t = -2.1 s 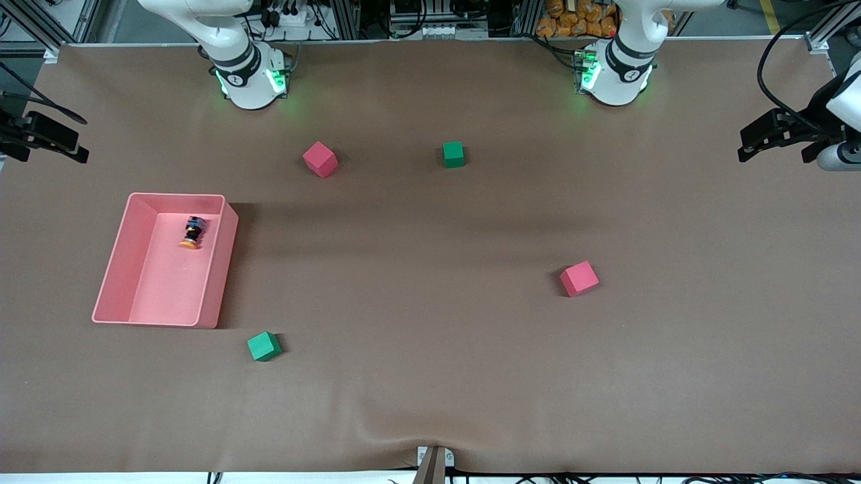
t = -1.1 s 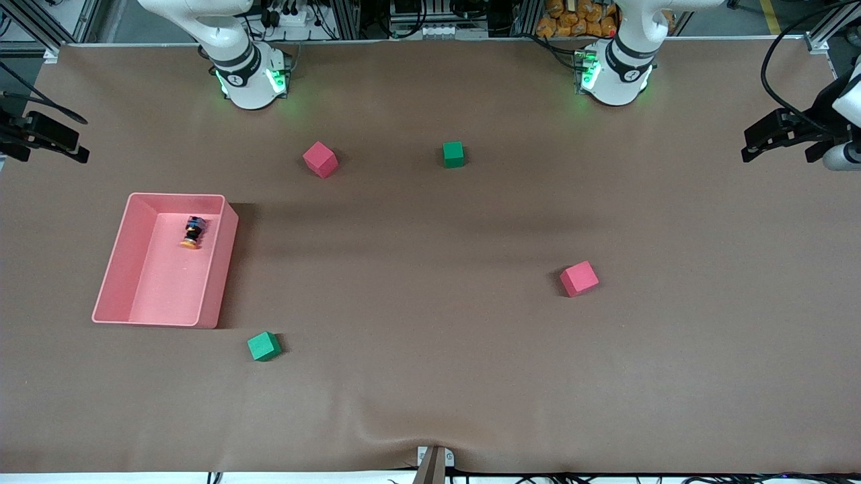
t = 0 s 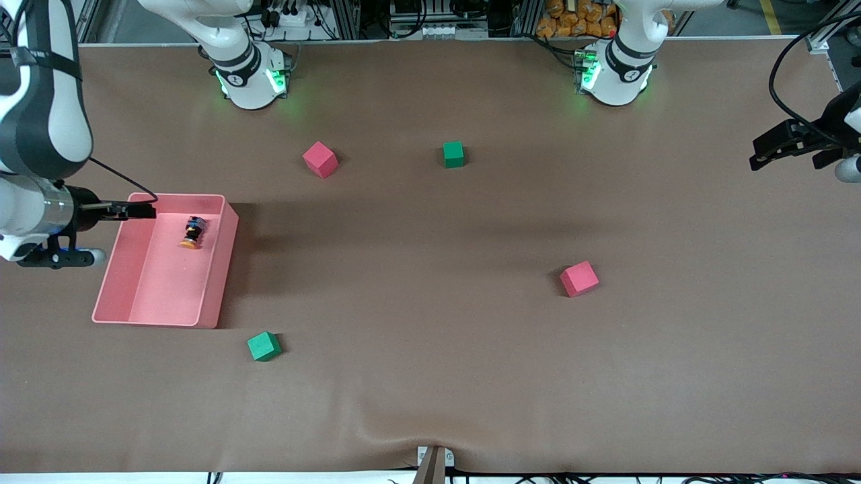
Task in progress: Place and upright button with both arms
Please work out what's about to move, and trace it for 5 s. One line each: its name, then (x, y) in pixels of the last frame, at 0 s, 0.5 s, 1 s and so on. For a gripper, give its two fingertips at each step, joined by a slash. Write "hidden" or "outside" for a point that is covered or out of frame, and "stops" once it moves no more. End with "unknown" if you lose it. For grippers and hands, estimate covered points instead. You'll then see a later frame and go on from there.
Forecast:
robot's right gripper: (108, 213)/(152, 212) (135, 217)/(174, 217) (149, 218)/(186, 218) (159, 223)/(195, 222) (165, 225)/(200, 225) (167, 230)/(201, 230) (168, 230)/(202, 231) (174, 228)/(207, 229) (178, 227)/(210, 227) (182, 227)/(209, 227) (189, 228)/(201, 228)

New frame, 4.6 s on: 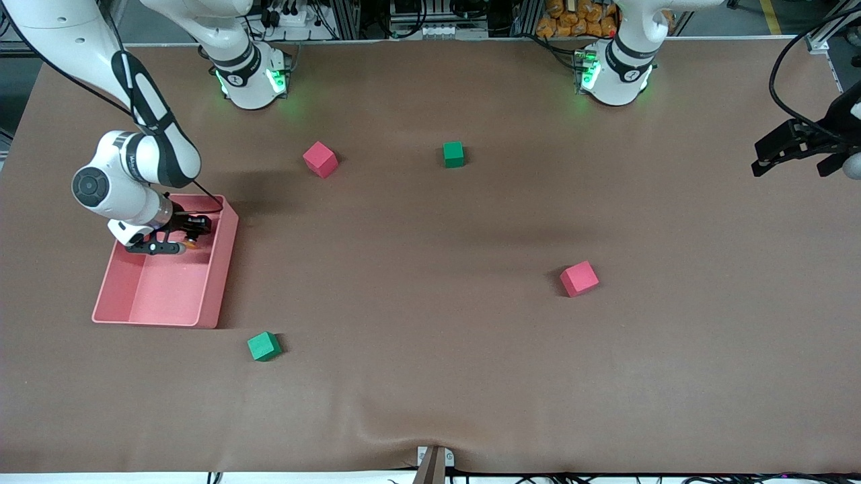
black push button with orange cap: (192, 233) (185, 231) (178, 229) (176, 233) (208, 241) (264, 245) hidden (447, 238) (471, 237) stops
robot's left gripper: (757, 172)/(817, 171) (744, 173)/(805, 173) (740, 174)/(800, 175) (741, 174)/(801, 175) (742, 174)/(803, 175) (739, 175)/(800, 176) (726, 186)/(785, 187) (720, 186)/(779, 189) (716, 189)/(775, 192) stops
robot's right gripper: (186, 227)/(206, 228) (189, 227)/(200, 227) (180, 226)/(192, 226) (163, 227)/(176, 226) (194, 248)/(208, 243) (284, 254)/(298, 248) (378, 246)/(391, 243) (441, 237)/(454, 236) (466, 233)/(479, 233) (465, 228)/(488, 227) (460, 234)/(495, 232)

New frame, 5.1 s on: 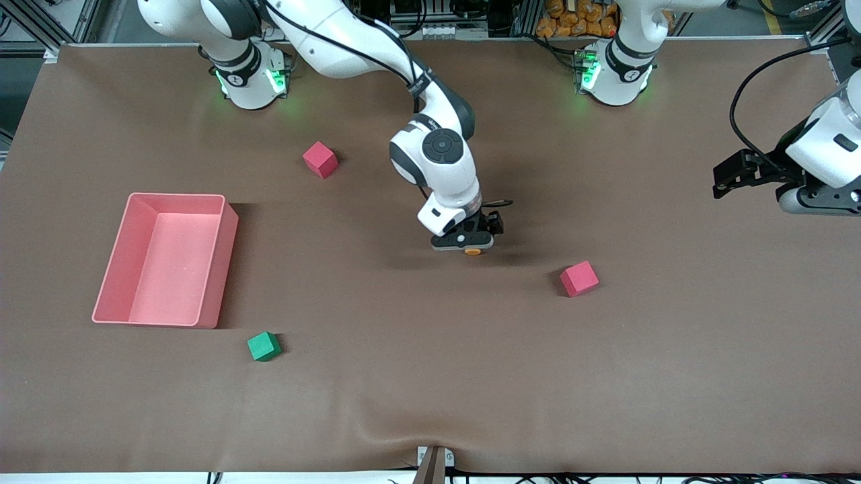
robot's left gripper: (717, 194)/(775, 197) (711, 194)/(769, 198) (632, 197)/(687, 201) (564, 209)/(614, 211) (515, 214)/(560, 211) (493, 224)/(533, 218) (495, 228)/(535, 221) (494, 227)/(534, 220) (495, 228)/(535, 221) (493, 221)/(533, 213) (487, 216)/(526, 208)
robot's right gripper: (455, 241)/(491, 239) (385, 245)/(429, 244) (267, 232)/(315, 232) (123, 217)/(175, 214) (49, 186)/(108, 179) (3, 163)/(68, 156) (3, 136)/(67, 132) (13, 124)/(73, 130) (10, 137)/(69, 143) (18, 139)/(74, 147) (18, 138)/(74, 147)

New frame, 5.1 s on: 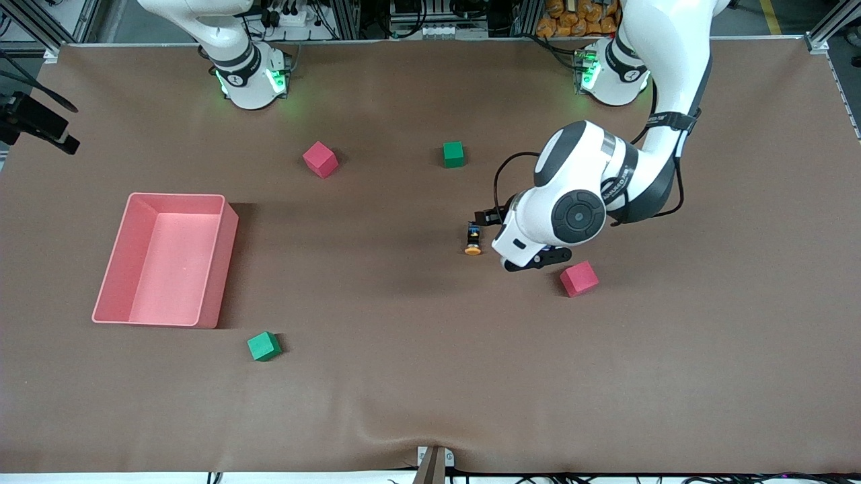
robot's left gripper: (485, 215)/(525, 208) (481, 214)/(520, 206) (481, 211)/(520, 204) (480, 208)/(519, 200) (477, 206)/(515, 198) (481, 208)/(518, 203) (470, 213)/(508, 211) (463, 219)/(496, 220) (462, 222)/(492, 223) (462, 224)/(489, 226) (459, 226)/(485, 228)

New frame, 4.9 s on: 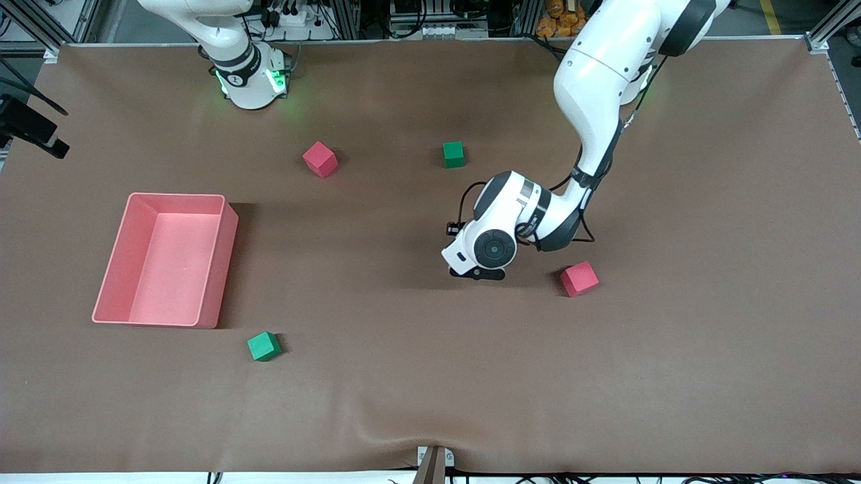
black push button with orange cap: hidden hidden hidden hidden hidden (453, 266) (444, 266) (434, 263) (427, 259) (422, 254) (417, 250)
robot's left gripper: (459, 226)/(485, 228) (460, 225)/(483, 227) (463, 225)/(482, 227) (467, 226)/(479, 227) (461, 232)/(474, 232) (446, 251)/(460, 250) (432, 260)/(445, 256) (422, 265)/(434, 259) (417, 261)/(429, 256) stops

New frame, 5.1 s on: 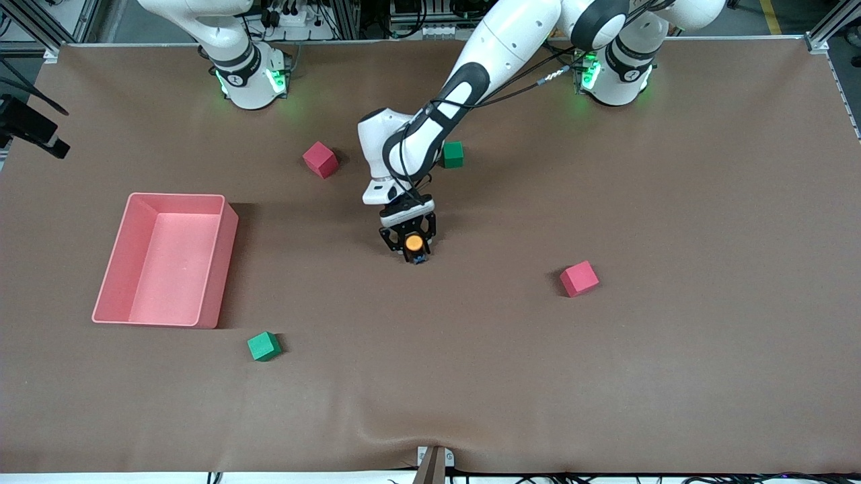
robot's left gripper: (408, 259)/(427, 252) (391, 252)/(422, 239) (377, 231)/(411, 214) (430, 256)/(467, 234) (543, 305)/(578, 278) (631, 294)/(666, 266) (690, 284)/(733, 263) (720, 264)/(768, 245) (737, 245)/(792, 234) (744, 208)/(801, 201) (746, 181)/(803, 175)
robot's right gripper: (7, 142)/(63, 152) (7, 142)/(63, 152) (8, 142)/(63, 152) (7, 142)/(63, 152) (7, 142)/(63, 151) (15, 135)/(70, 144) (17, 131)/(77, 132) stops

